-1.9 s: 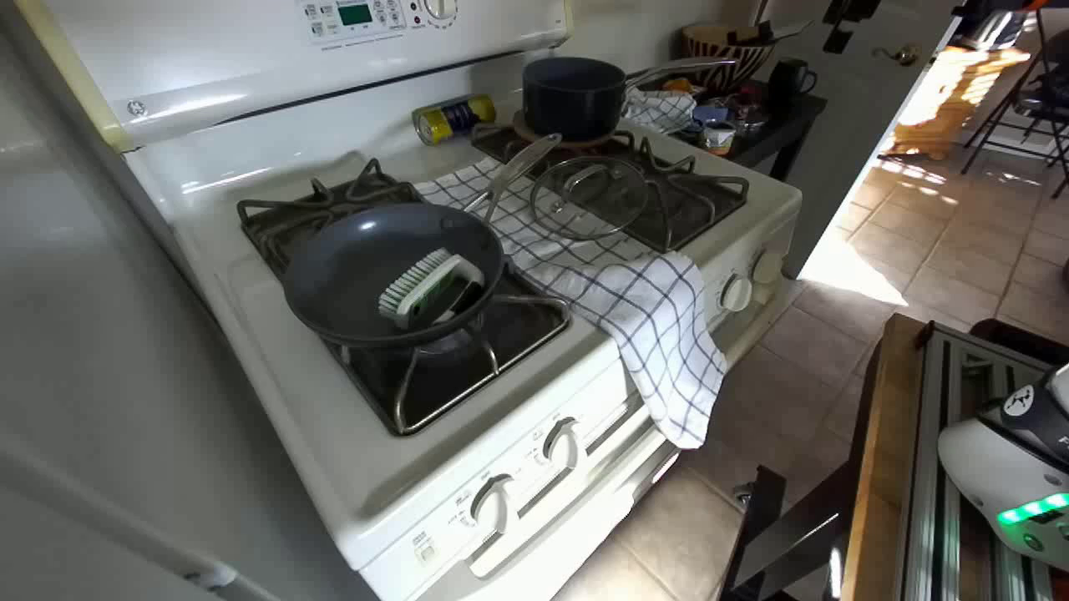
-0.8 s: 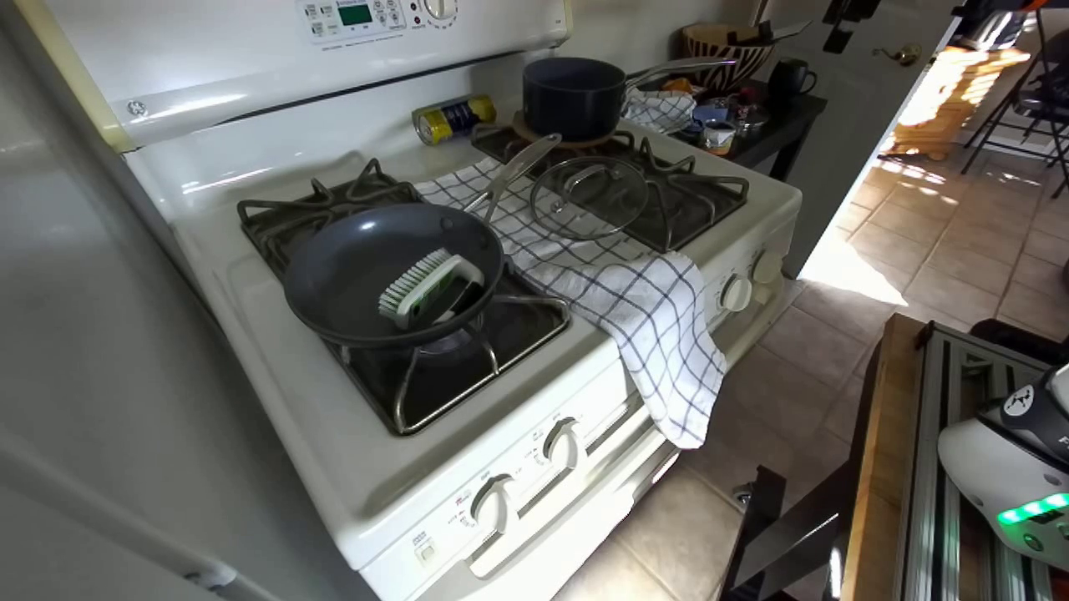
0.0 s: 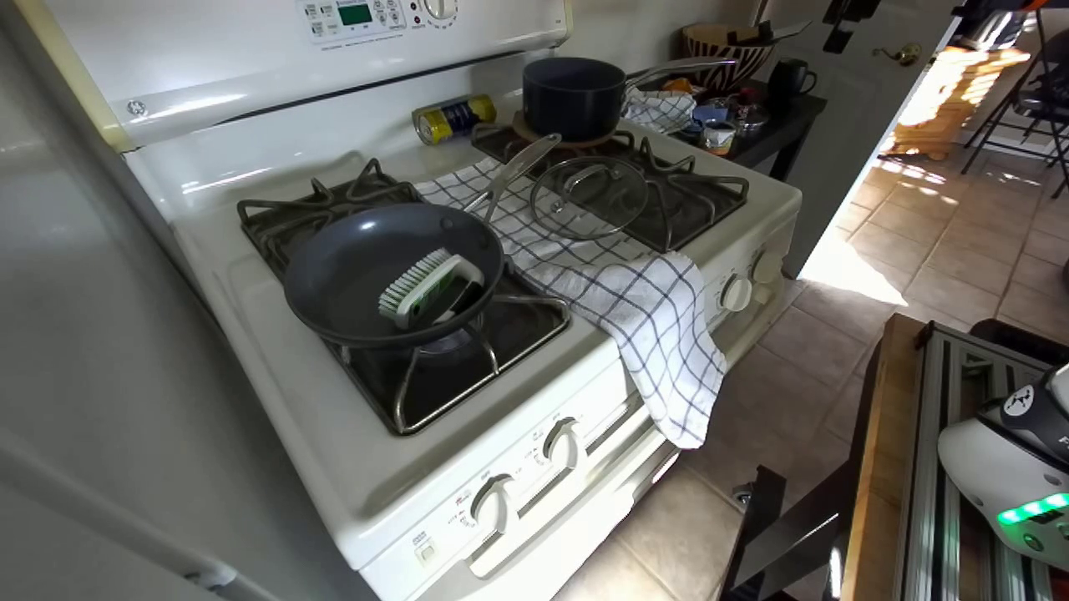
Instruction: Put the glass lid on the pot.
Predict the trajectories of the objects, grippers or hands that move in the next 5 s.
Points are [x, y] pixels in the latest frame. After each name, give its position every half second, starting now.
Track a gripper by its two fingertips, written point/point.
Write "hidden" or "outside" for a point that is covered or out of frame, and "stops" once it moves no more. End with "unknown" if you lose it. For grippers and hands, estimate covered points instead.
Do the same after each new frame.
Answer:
gripper: [830, 23]/[832, 50] [830, 23]/[832, 50] [830, 23]/[832, 50] [830, 23]/[832, 50] [826, 24]/[829, 52] [743, 63]/[764, 95] [659, 89]/[695, 122] [646, 101]/[684, 132] [602, 131]/[638, 164] [581, 152]/[610, 179] [576, 180]/[591, 193]

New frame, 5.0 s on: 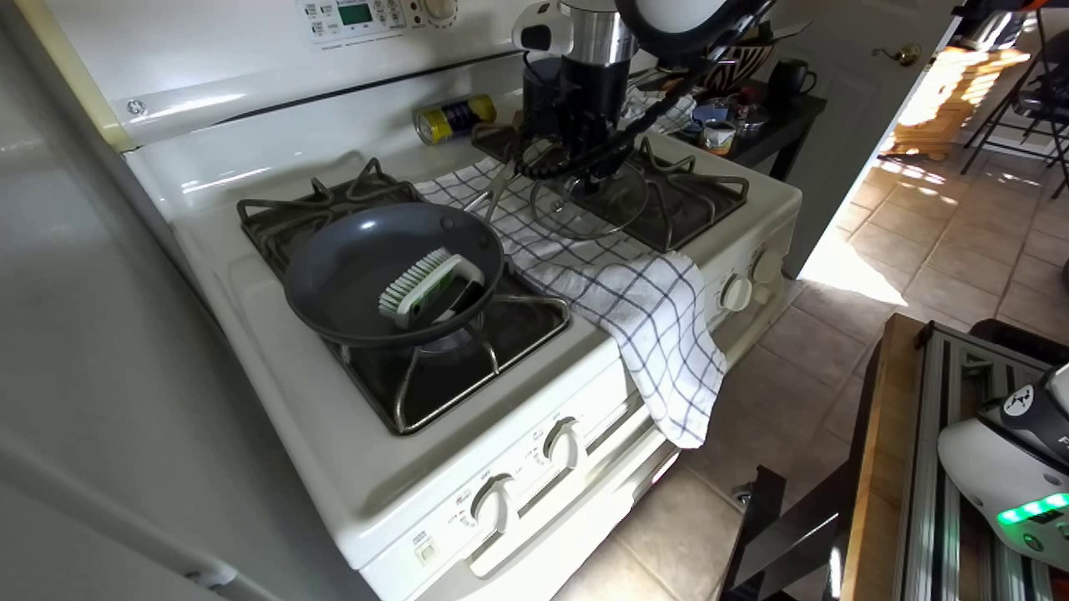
glass lid: [588, 197] [590, 192] [604, 181] [632, 157] [653, 121] [664, 58] [656, 34] [640, 34] [612, 40] [587, 48] [582, 52]
gripper: [576, 180]/[591, 193] [580, 183]/[587, 190] [589, 169]/[596, 175] [625, 144]/[632, 150] [645, 105]/[652, 111] [659, 39]/[667, 44] [657, 23]/[665, 28] [639, 21]/[645, 25] [601, 7]/[606, 11] [578, 34]/[582, 37] [563, 36]/[566, 39]

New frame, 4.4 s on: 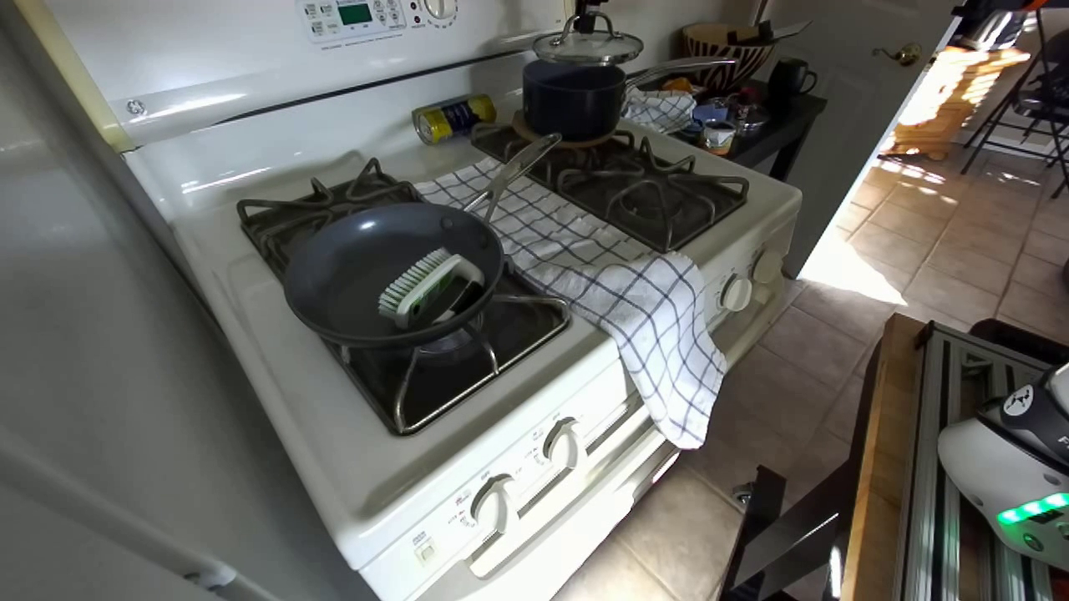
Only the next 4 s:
glass lid: [588, 47] [583, 51] [578, 55] [573, 59] [572, 62] [572, 65] stops
gripper: [583, 29]/[587, 33] [564, 36]/[567, 39] [564, 37]/[567, 40] [567, 44]/[570, 48] [564, 50]/[567, 53] [570, 50]/[572, 54] stops

